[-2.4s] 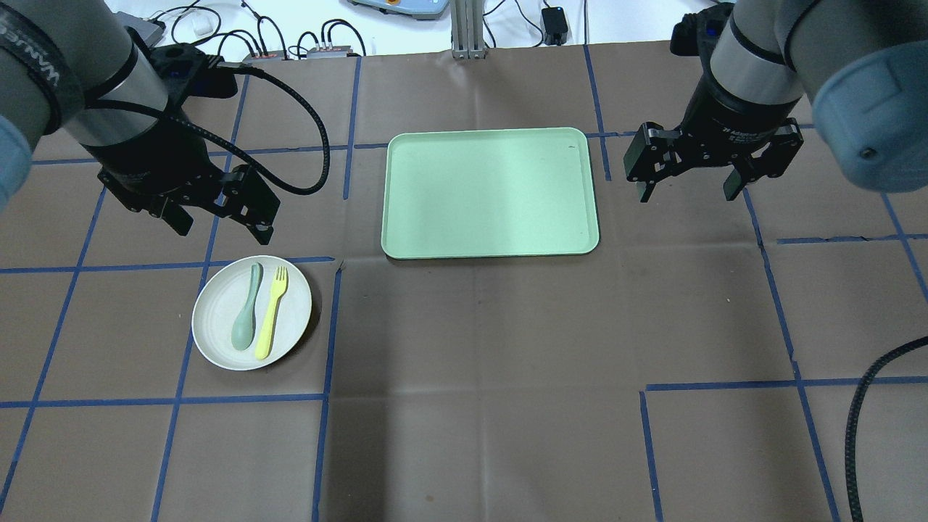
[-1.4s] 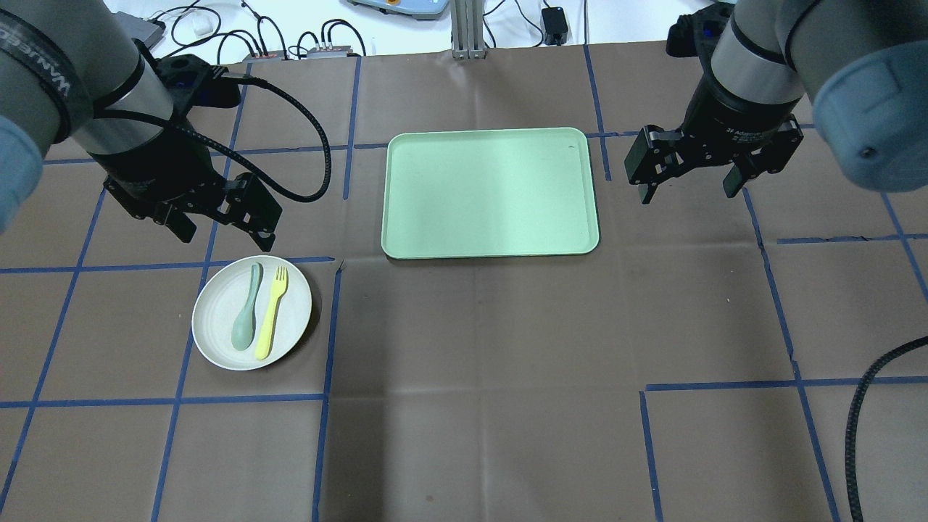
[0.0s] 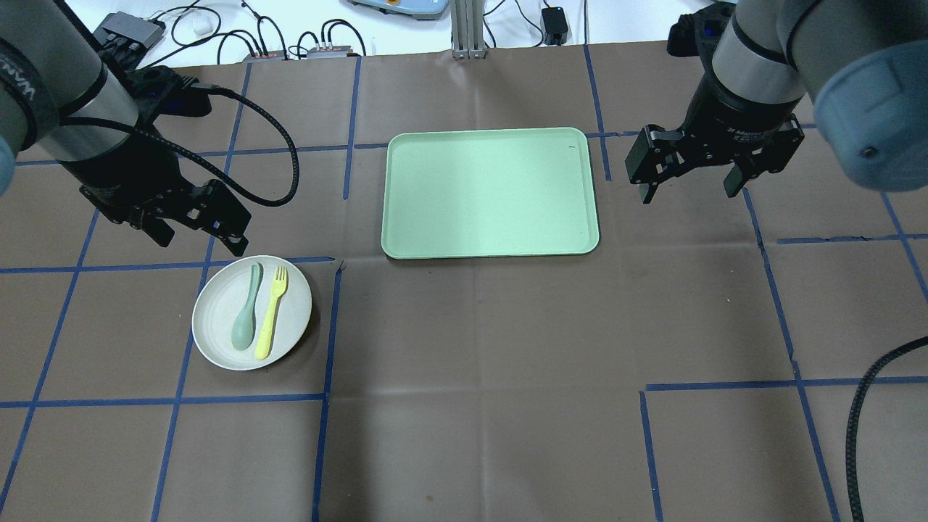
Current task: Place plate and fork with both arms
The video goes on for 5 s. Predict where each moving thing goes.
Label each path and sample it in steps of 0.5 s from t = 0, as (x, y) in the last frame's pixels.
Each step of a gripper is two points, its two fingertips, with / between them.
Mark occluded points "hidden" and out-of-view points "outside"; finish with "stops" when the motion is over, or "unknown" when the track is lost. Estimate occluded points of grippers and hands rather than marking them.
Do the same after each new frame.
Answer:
white round plate: (252, 312) (252, 312) (252, 312) (252, 312) (252, 312) (252, 312) (252, 312) (253, 312) (253, 312) (254, 312) (268, 294)
yellow fork: (271, 312) (271, 312) (271, 312) (271, 312) (271, 312) (271, 312) (271, 312) (271, 312) (272, 312) (273, 312) (288, 293)
pale green spoon: (246, 307) (246, 307) (246, 307) (246, 307) (246, 307) (246, 307) (246, 307) (247, 307) (247, 307) (248, 307) (262, 290)
robot's left gripper: (173, 241)/(239, 249) (123, 261)/(191, 263) (99, 280)/(152, 287) (139, 280)/(178, 287) (168, 287)/(200, 293) (181, 301)/(208, 305) (187, 306)/(209, 307) (191, 307)/(209, 307) (193, 307)/(208, 307) (198, 307)/(204, 307) (203, 297)/(204, 297)

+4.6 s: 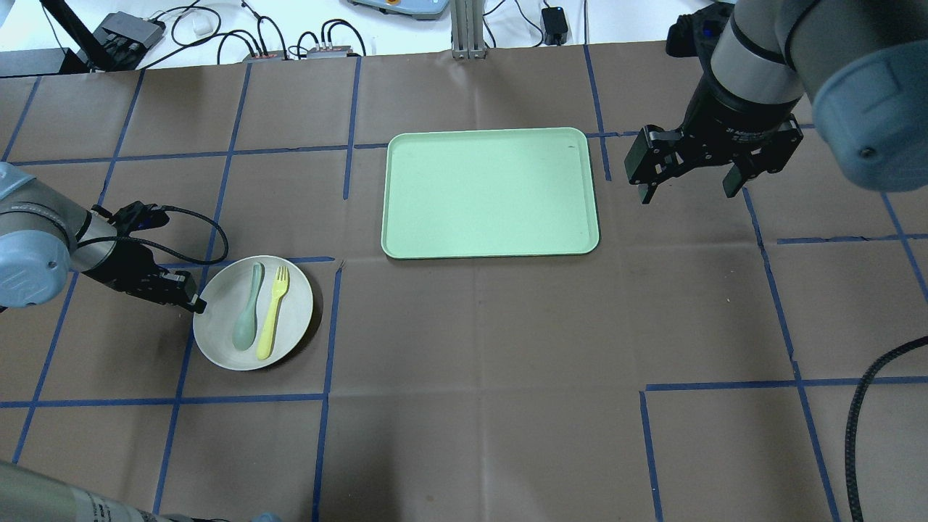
white round plate: (254, 312) (272, 289) (291, 266) (360, 217) (442, 186) (463, 189) (474, 184) stops
yellow fork: (273, 312) (292, 288) (311, 265) (378, 216) (459, 188) (478, 191) (489, 186) stops
pale green spoon: (248, 307) (266, 285) (284, 263) (352, 214) (434, 185) (454, 188) (466, 183) stops
robot's left gripper: (199, 307)/(202, 307) (207, 291)/(208, 291) (248, 255)/(249, 255) (321, 203)/(323, 203) (387, 181)/(388, 180) (410, 184)/(411, 184) (419, 180)/(420, 180) (422, 179)/(424, 179) (422, 177)/(424, 177) (420, 178)/(427, 176) (389, 161)/(431, 155)

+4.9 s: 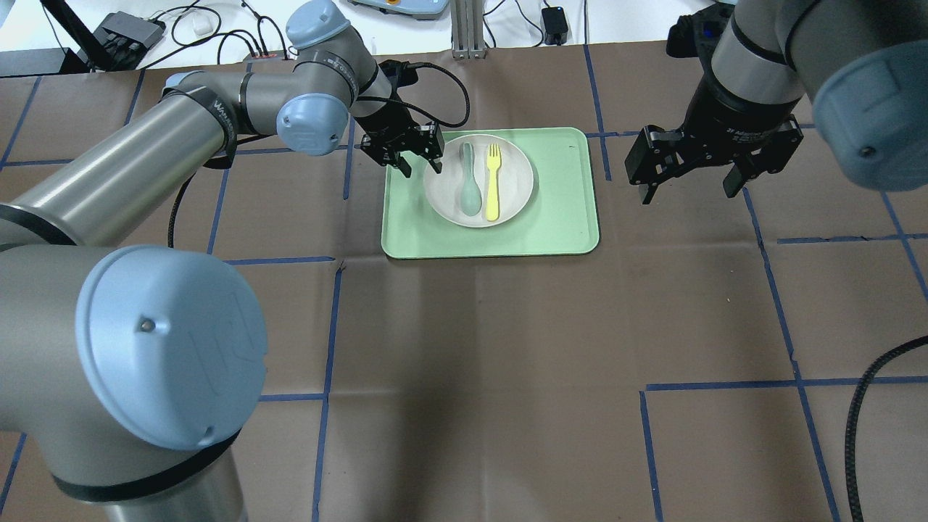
robot's left gripper: (403, 167)/(434, 162) (324, 160)/(382, 157) (238, 231)/(309, 230) (220, 258)/(293, 258) (201, 230)/(276, 234) (197, 226)/(272, 231) (198, 227)/(273, 231) (207, 221)/(281, 223) (210, 213)/(283, 215) stops
robot's right gripper: (647, 197)/(724, 191) (644, 191)/(721, 185) (638, 181)/(713, 175) (629, 165)/(702, 160) (595, 138)/(663, 132) (524, 128)/(586, 124) (489, 140)/(545, 139) (485, 155)/(527, 155) (489, 165)/(514, 165) (489, 175)/(514, 175) (490, 185)/(514, 184)

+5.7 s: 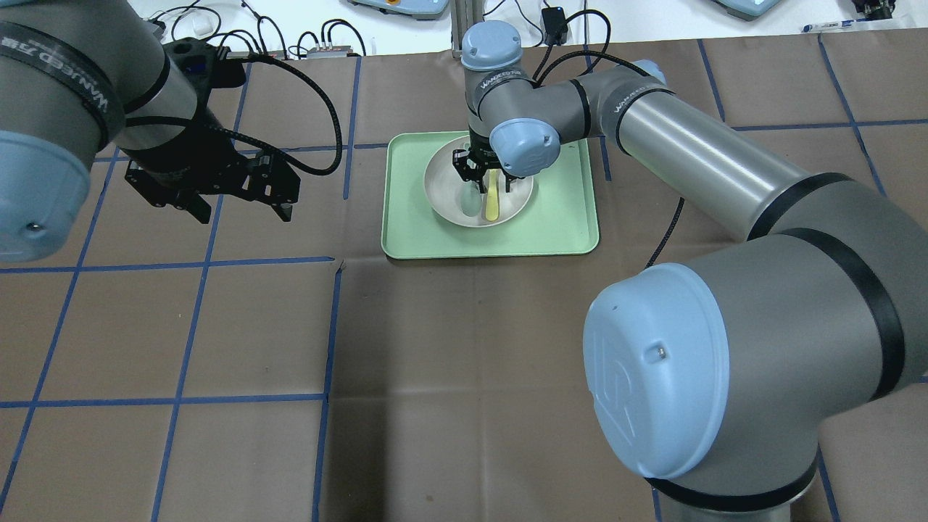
yellow fork: (493, 181) (493, 181) (493, 181) (493, 179) (494, 175) (502, 163) (520, 165) (547, 177) (561, 186) stops
robot's right gripper: (487, 187)/(510, 187) (485, 187)/(508, 186) (486, 185)/(506, 184) (492, 184)/(500, 184) (491, 181)/(499, 180) (492, 167)/(501, 167) (524, 166)/(533, 166) (563, 176)/(572, 176) (559, 186)/(567, 186) (559, 185)/(572, 185) (552, 169)/(595, 168)

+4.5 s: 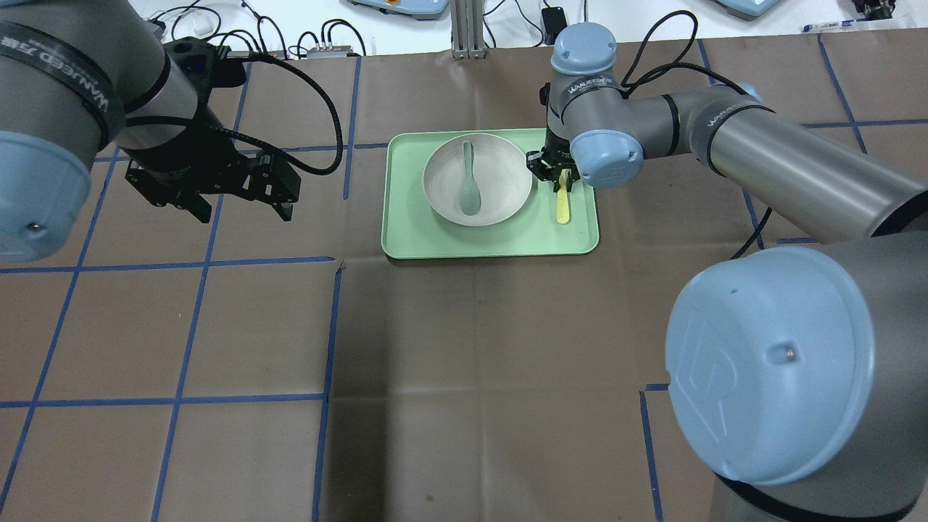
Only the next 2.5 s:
robot's left gripper: (211, 216)/(285, 213) (211, 216)/(285, 213) (211, 216)/(285, 213) (213, 221)/(286, 218) (212, 228)/(285, 227) (221, 253)/(295, 250)
robot's right gripper: (559, 186)/(572, 185) (553, 171)/(593, 169) (584, 155)/(640, 150) (643, 162)/(712, 154) (663, 193)/(742, 186) (657, 220)/(735, 215)

